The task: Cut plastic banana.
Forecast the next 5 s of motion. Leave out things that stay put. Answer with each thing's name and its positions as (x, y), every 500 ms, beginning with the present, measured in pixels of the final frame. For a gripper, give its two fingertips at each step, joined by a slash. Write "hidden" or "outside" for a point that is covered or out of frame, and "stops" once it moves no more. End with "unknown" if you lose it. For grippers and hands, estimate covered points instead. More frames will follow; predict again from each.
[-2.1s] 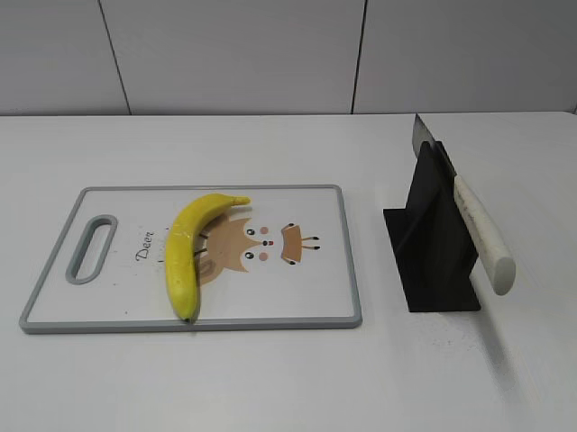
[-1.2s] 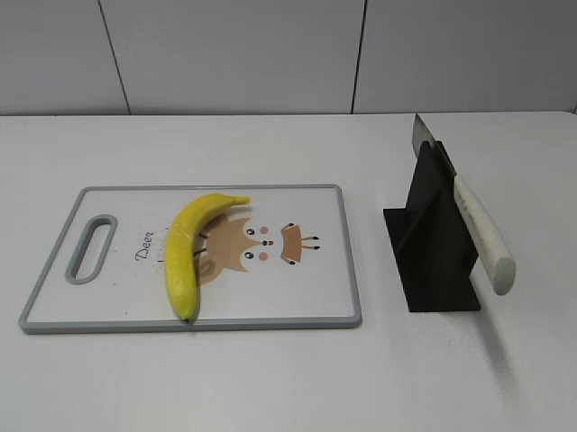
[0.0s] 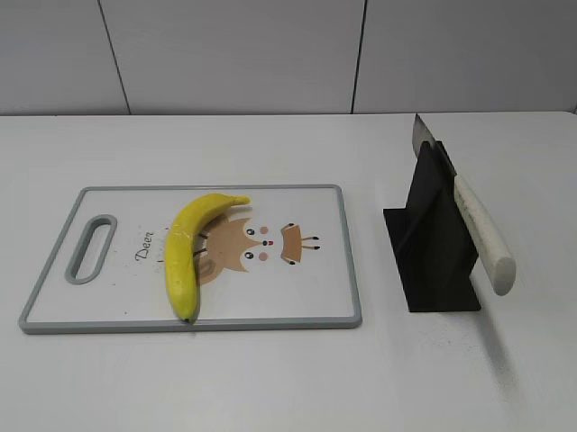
knife with white handle: (457, 194) (457, 194) (457, 194) (457, 194) (457, 194) (457, 194) (458, 193) (446, 177) (426, 150) (385, 121) (319, 103)
robot's right gripper: outside outside outside (537, 209)/outside (480, 210)/(539, 204) (464, 250)/(513, 244) (468, 248)/(488, 246) (479, 200)/(500, 199) (480, 172)/(497, 168) (439, 146)/(448, 136) (380, 120)/(385, 110)

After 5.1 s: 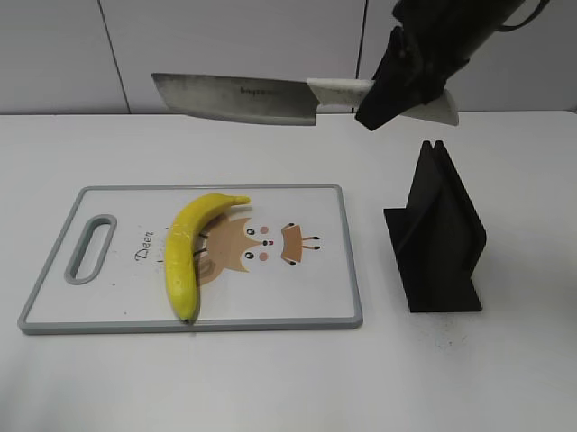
knife with white handle: (302, 100) (246, 152) (229, 160) (216, 166) (215, 176) (222, 204) (228, 217) (231, 220) (229, 221) (221, 213) (225, 163)
robot's left gripper: outside outside/(5, 143) (108, 144)/(105, 191) (119, 162)/(118, 183) (123, 185)/(123, 185) (140, 219)/(140, 219) (148, 231)/(148, 231) (151, 230)/(151, 230) (152, 226)/(152, 230) (143, 167)/(146, 210) (76, 80)/(101, 127)
robot's right gripper: (367, 123)/(370, 113) (318, 166)/(318, 154) (286, 174)/(286, 162) (284, 173)/(284, 160) (283, 184)/(282, 172) (285, 217)/(285, 205) (289, 236)/(289, 225) (292, 245)/(292, 234) (292, 244)/(292, 233) (288, 235)/(288, 224) (295, 195)/(296, 184)

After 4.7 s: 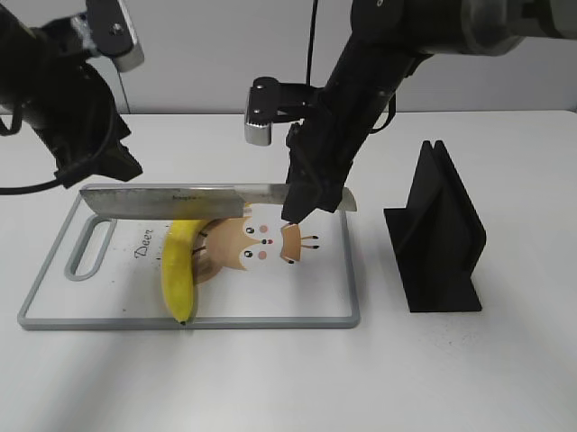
knife with white handle: (215, 201) (234, 134) (301, 98) (373, 81) (454, 107) (482, 132) (478, 134) (461, 170) (456, 176) (452, 182) (452, 183)
robot's left gripper: (128, 128)/(136, 175) (27, 58)/(69, 97) outside outside outside outside stops
robot's right gripper: (290, 220)/(290, 209) (297, 168)/(301, 157) (333, 135)/(347, 130) (393, 118)/(411, 116) (491, 132)/(512, 132) (490, 171)/(510, 172) (483, 173)/(503, 174) (468, 207)/(487, 207) (439, 211)/(485, 212) (455, 203)/(523, 203) outside

